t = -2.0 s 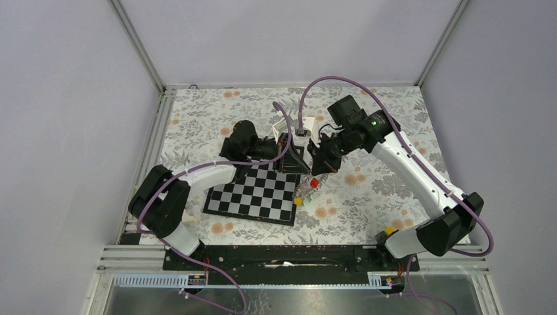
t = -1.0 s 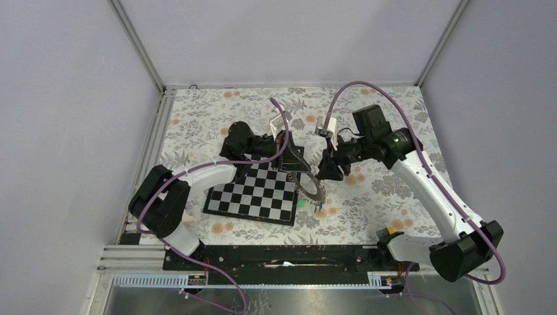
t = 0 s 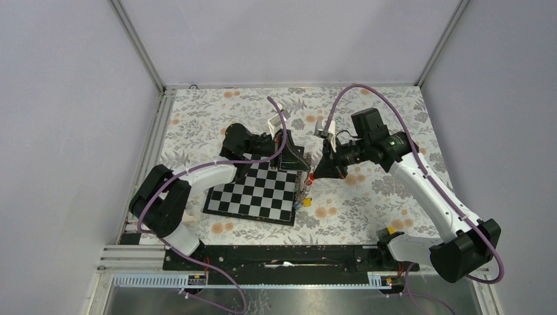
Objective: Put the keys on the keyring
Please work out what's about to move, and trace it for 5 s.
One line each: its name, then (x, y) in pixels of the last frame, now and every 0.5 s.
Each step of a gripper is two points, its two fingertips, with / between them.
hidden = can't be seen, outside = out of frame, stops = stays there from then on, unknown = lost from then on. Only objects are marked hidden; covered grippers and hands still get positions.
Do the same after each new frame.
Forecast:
yellow-tagged key: (306, 202) (296, 199) (292, 196) (295, 195) (299, 197) (302, 197) (308, 198) (318, 200) hidden (312, 203) (300, 199)
robot's right gripper: (313, 175)/(313, 175) (312, 176)/(312, 176) (310, 176)/(310, 176) (309, 176)/(309, 176) (314, 173)/(314, 173) (315, 173)/(315, 170) (315, 167)/(317, 161) (312, 166)/(313, 160) (311, 165)/(311, 165) (311, 168)/(311, 168) (312, 170)/(312, 170)

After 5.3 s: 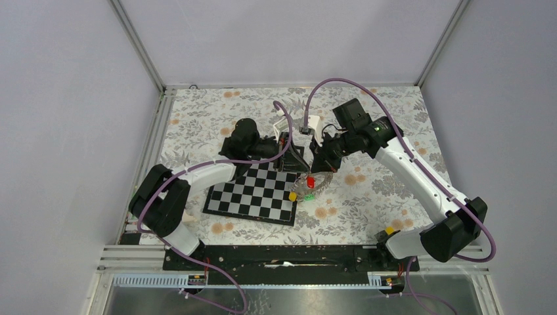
red-tagged key: (311, 181) (311, 181) hidden hidden (311, 179) (310, 181) (316, 181) (321, 180) (324, 181) (326, 182) (333, 180)
yellow-tagged key: (292, 197) (302, 202) hidden hidden (297, 204) (306, 204) (309, 204) (312, 202) (316, 205) (318, 207) hidden
robot's right gripper: (311, 170)/(311, 170) (311, 170)/(311, 170) (316, 170)/(319, 161) (314, 178)/(317, 166) (312, 183)/(314, 170) (309, 181)/(310, 172) (310, 177)/(311, 176) (316, 175)/(316, 175) (318, 177)/(318, 177) (319, 178)/(319, 178) (326, 174)/(326, 174)

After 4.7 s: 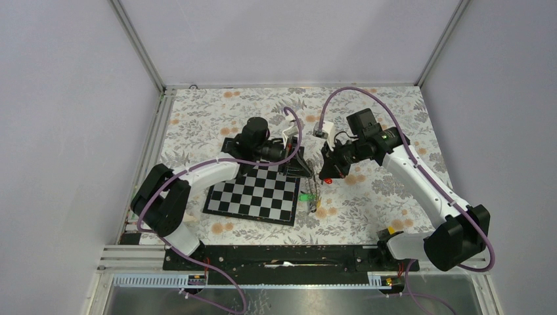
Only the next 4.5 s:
large metal keyring: (312, 185) (319, 181) (330, 179) (338, 180) stops
red-tagged key: (327, 181) (338, 179) (356, 177) (369, 177) (374, 180) stops
yellow-tagged key: (318, 204) hidden hidden (354, 197) (358, 198) stops
black-tagged key: (312, 208) (323, 205) stops
robot's left gripper: (312, 172)/(312, 175) (298, 153)/(304, 160) (285, 144)/(296, 152) (283, 143)/(295, 152) (282, 142)/(295, 151) (280, 139)/(294, 149) (268, 130)/(284, 138) (241, 110)/(264, 117) (210, 111)/(236, 117) (201, 134)/(228, 139)
robot's right gripper: (320, 176)/(320, 176) (329, 172)/(329, 172) (348, 173)/(348, 173) (365, 177)/(365, 177) (370, 180)/(370, 179) (374, 182)/(380, 176) (378, 183)/(393, 169) (379, 155)/(399, 143) (383, 129)/(411, 123) (364, 138)/(389, 133)

